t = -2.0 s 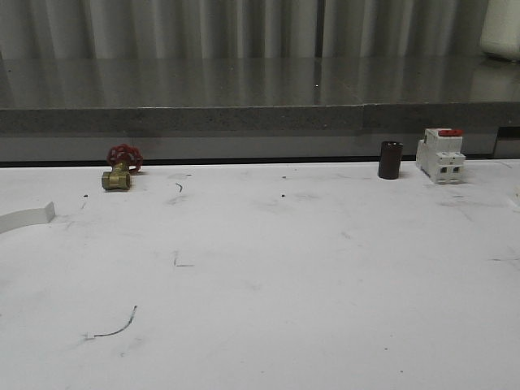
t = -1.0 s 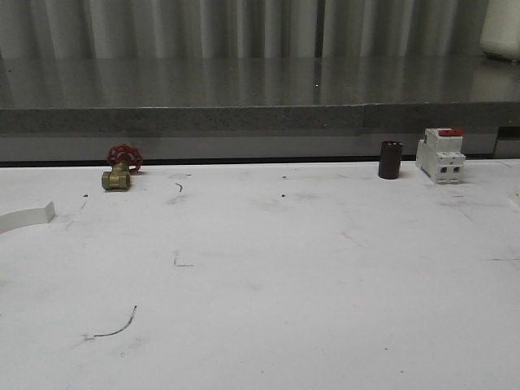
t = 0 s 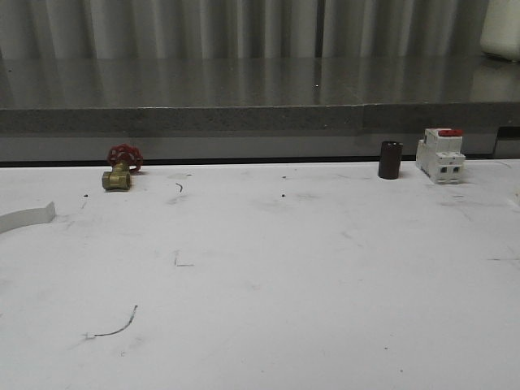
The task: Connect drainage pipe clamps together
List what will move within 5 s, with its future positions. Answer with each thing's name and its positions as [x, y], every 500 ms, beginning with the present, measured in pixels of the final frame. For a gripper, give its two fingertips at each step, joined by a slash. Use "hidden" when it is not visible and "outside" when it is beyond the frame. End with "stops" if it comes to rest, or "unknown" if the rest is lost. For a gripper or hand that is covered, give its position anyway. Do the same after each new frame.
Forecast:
white half-ring pipe clamp: [8, 241] [8, 241] [8, 241] [8, 241] [8, 241] [8, 241] [8, 240] [19, 208] [108, 190] [161, 210] [167, 234]
robot's left gripper: outside outside outside outside outside outside outside outside [64, 193]/[78, 192] [136, 233]/[150, 232] [131, 250]/[152, 250]

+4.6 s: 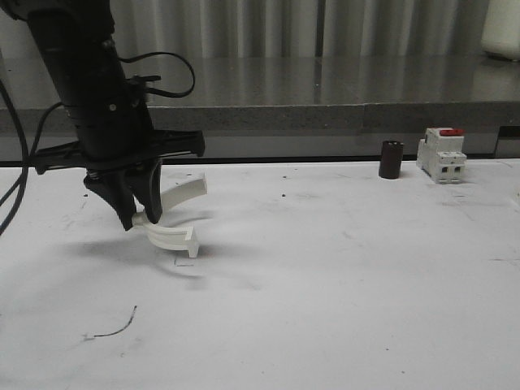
white half-ring pipe clamp: [168, 216] [167, 238] [167, 246] stops
robot's left gripper: [137, 231]/[151, 230] [128, 249]/[156, 249] [126, 213]/[172, 212] [75, 154]/[76, 154] outside outside stops

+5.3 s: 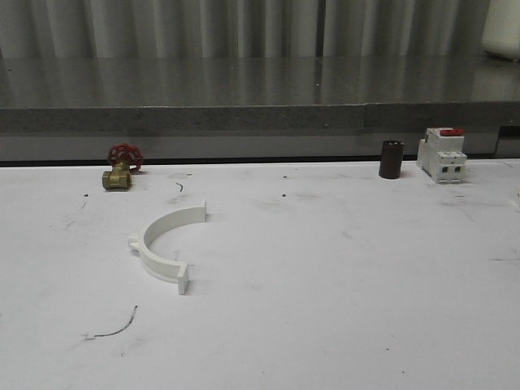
white half-ring pipe clamp: hidden hidden hidden hidden [441, 136] [389, 155] [313, 183] [269, 199] [239, 210] [234, 220] [229, 231]
robot's right gripper: outside outside outside outside [489, 152]/[515, 159] [431, 169]/[456, 177] [337, 196]/[359, 202] [273, 201]/[292, 206] [261, 218]/[279, 221] [257, 233]/[275, 237] [253, 238]/[271, 241]

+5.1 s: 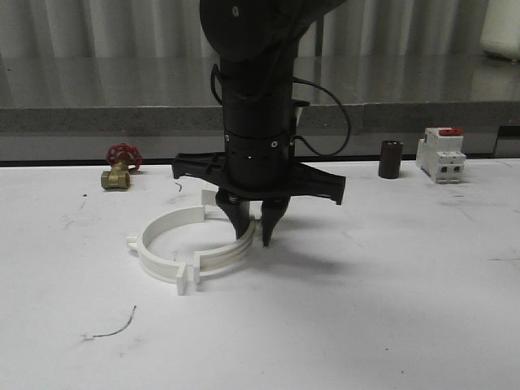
white half-ring pipe clamp: [227, 233] [226, 238] [229, 244] [227, 249] [220, 249] stops
robot's right gripper: [251, 241]/[269, 245] [249, 246]/[268, 250] [257, 252]/[275, 256] [253, 255]/[272, 259] [245, 255]/[263, 260] [236, 252]/[268, 261] [235, 230]/[277, 244] [253, 180]/[268, 185] [280, 130]/[280, 130] [469, 72]/[469, 72] outside

